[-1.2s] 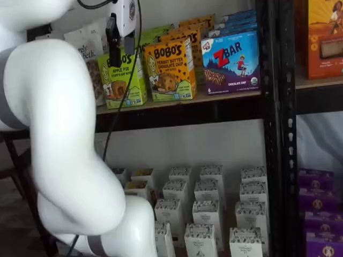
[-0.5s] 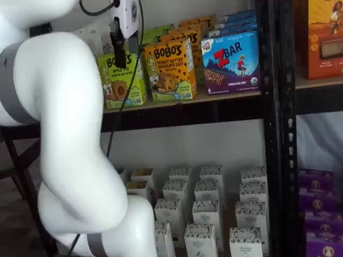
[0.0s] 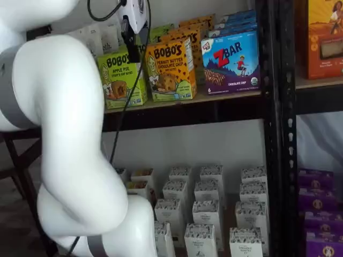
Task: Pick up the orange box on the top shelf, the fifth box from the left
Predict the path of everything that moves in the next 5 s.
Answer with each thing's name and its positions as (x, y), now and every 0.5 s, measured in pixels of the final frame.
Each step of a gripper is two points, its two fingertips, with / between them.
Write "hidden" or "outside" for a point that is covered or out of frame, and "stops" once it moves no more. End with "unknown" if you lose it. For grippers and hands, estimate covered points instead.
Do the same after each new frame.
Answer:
gripper: (137, 60)/(146, 43) (142, 53)/(151, 38) (146, 50)/(154, 36) (154, 51)/(161, 37) (161, 49)/(168, 36) (165, 51)/(172, 37) (165, 51)/(172, 39) (169, 52)/(175, 39) (170, 57)/(176, 45) (169, 63)/(176, 50) (170, 64)/(175, 53)

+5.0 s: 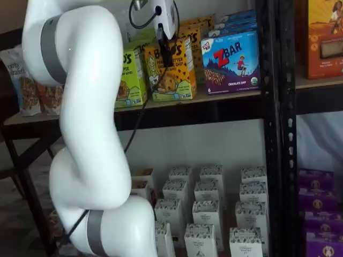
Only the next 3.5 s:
orange Bobo's peanut butter chocolate chip box: (171, 70) (170, 70) (170, 69) (170, 69) (170, 69) (169, 69) (165, 69) (159, 71)
gripper: (170, 64)/(175, 53) (170, 63)/(175, 55) (170, 63)/(174, 55) (171, 62)/(174, 55) (171, 61)/(173, 57) (170, 61)/(172, 58) (170, 61)/(172, 57) (162, 63)/(164, 59)

